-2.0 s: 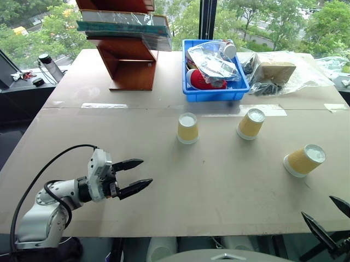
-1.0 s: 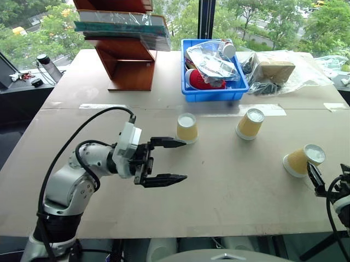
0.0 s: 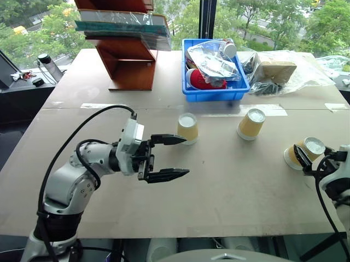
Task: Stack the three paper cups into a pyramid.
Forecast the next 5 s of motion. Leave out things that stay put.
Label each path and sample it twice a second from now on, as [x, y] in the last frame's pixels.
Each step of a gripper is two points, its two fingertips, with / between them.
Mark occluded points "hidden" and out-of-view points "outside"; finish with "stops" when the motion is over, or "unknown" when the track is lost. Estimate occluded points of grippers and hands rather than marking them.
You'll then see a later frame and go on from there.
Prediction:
yellow paper cup: [304, 153] [305, 153] [252, 154] [199, 155] [199, 156] [195, 157] stops
yellow paper cup: [251, 124] [251, 124] [251, 124] [251, 124] [251, 124] [251, 124] [251, 124] [251, 124] [251, 124] [249, 128] [245, 134]
left gripper: [187, 140]/[190, 170] [184, 141]/[186, 172] [171, 143]/[175, 172] [159, 145]/[164, 171] [160, 146]/[165, 172] [160, 145]/[166, 171] [161, 141]/[166, 168] [162, 136]/[166, 163] [164, 130]/[166, 159] [159, 134]/[163, 162] [153, 138]/[157, 165]
right gripper: [294, 144]/[320, 146] [299, 144]/[320, 144] [246, 151]/[261, 142] [193, 159]/[202, 139] [193, 160]/[200, 141] [190, 160]/[196, 141] [200, 152]/[210, 134] [222, 138]/[237, 124] [243, 124]/[264, 114] [245, 125]/[264, 115] [240, 132]/[255, 120]

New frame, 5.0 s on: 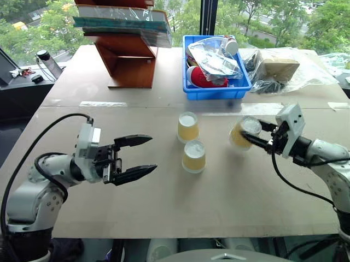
yellow paper cup: [245, 134] [224, 158] [221, 162] [219, 161] [221, 160] stops
yellow paper cup: [188, 128] [188, 128] [188, 128] [188, 128] [188, 128] [188, 128] [189, 128] [196, 125] [211, 119] [214, 134] [217, 138]
left gripper: [153, 138]/[157, 165] [144, 149]/[145, 176] [145, 149]/[147, 176] [147, 149]/[148, 176] [153, 139]/[157, 162] [171, 124]/[179, 144] [182, 117]/[192, 132] [190, 115]/[198, 126] [203, 105]/[210, 122] [211, 118]/[214, 137] [214, 121]/[216, 145]
right gripper: [240, 132]/[255, 120] [219, 160]/[229, 143] [215, 164]/[226, 146] [213, 163]/[224, 146] [217, 164]/[228, 139] [234, 166]/[248, 135] [243, 168]/[263, 137] [249, 174]/[271, 144] [259, 177]/[283, 147] [264, 186]/[288, 155] [268, 196]/[291, 164]

